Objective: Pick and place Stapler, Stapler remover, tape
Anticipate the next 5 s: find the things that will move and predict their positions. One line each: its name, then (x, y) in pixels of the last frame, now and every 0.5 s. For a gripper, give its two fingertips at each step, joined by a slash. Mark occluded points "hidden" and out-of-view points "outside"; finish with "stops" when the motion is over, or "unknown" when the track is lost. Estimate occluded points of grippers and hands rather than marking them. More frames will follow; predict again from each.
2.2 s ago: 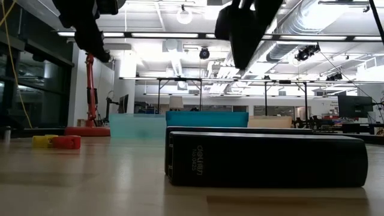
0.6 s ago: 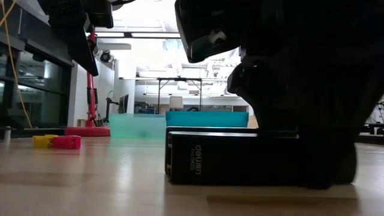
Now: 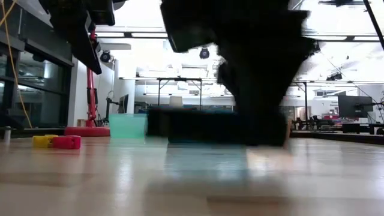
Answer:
black stapler: (216, 127) (176, 60) (170, 45) (164, 34) (156, 25) (156, 24) (155, 24) (154, 26) (152, 32) (147, 48) (145, 76)
robot's left gripper: (100, 73)/(93, 60) (116, 62)/(108, 48) (140, 32)/(130, 13) (146, 23)/(136, 3) (147, 29)/(141, 13) (147, 26)/(140, 10) (146, 19)/(141, 9) (145, 19)/(140, 9) (145, 28)/(142, 19) (141, 41)/(142, 36) (143, 74)/(147, 73)
robot's right gripper: (257, 150)/(249, 147) (192, 72)/(195, 79) (182, 46)/(186, 53) (172, 44)/(175, 50) (160, 33)/(164, 41) (155, 30)/(159, 38) (156, 30)/(160, 38) (156, 29)/(160, 38) (157, 25)/(168, 45) (202, 10)/(211, 28) (223, 11)/(234, 23)

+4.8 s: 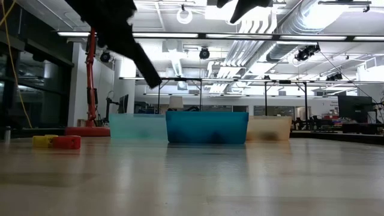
black stapler: (142, 62) (150, 97) (152, 112) (153, 123) (154, 133) stops
robot's left gripper: (139, 58)/(143, 57) (147, 94)/(153, 92) (152, 111)/(155, 110) (147, 114)/(156, 111) (147, 99)/(156, 93) (140, 81)/(150, 71) (131, 74)/(143, 64) (120, 74)/(133, 65) (96, 80)/(104, 68) (79, 88)/(54, 79) (78, 117)/(37, 115)
robot's right gripper: (220, 9)/(230, 23) (224, 12)/(235, 23) (229, 16)/(240, 25) (234, 15)/(243, 22) outside/(221, 8) (222, 12)/(225, 33) (280, 32)/(275, 54) (298, 62)/(292, 81) (305, 65)/(296, 82) stops

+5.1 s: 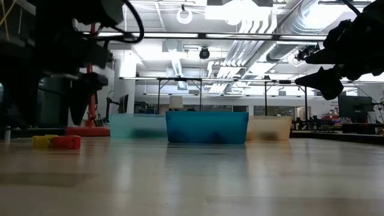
yellow staple remover: (45, 141) (45, 141) (46, 141) (51, 142) (72, 131) (119, 110) (127, 108) (136, 105) hidden hidden hidden
red staple remover: (66, 142) (66, 142) (66, 142) (68, 142) (84, 142) stops
robot's left gripper: (78, 122)/(35, 122) (68, 144)/(22, 148) (66, 144)/(38, 147) (61, 145)/(49, 146) (76, 134)/(67, 135) (119, 111)/(116, 114) (142, 104)/(141, 106) (145, 102)/(147, 103) (138, 111)/(142, 110) (136, 122)/(140, 121) (133, 122)/(144, 121)

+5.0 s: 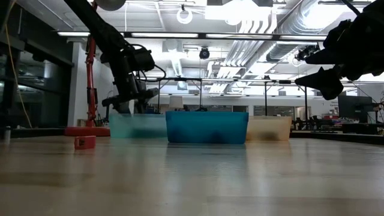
red staple remover: (85, 142) (85, 142) (85, 142) (85, 142) (85, 142) (85, 142) (79, 142) (71, 143) (93, 129) (134, 107) (150, 97)
robot's left gripper: (133, 122)/(144, 121) (138, 97)/(146, 94) (125, 84)/(123, 79) (104, 87)/(83, 82) (103, 93)/(61, 96) (103, 124)/(56, 132) (96, 147)/(57, 153) (77, 151)/(59, 153) (84, 142)/(74, 143) (133, 108)/(131, 110) (152, 95)/(155, 95)

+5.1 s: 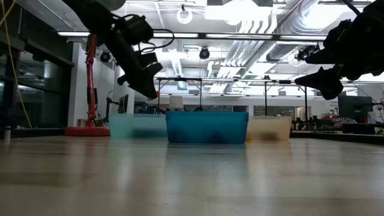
robot's left gripper: (153, 97)/(156, 96) (166, 111)/(170, 111) (174, 119)/(178, 118) (170, 119)/(178, 119) (175, 109)/(184, 104) (187, 70)/(195, 64) (168, 54)/(173, 44) (134, 63)/(130, 50) (109, 61)/(100, 47) (104, 61)/(94, 46) (101, 75)/(91, 62)

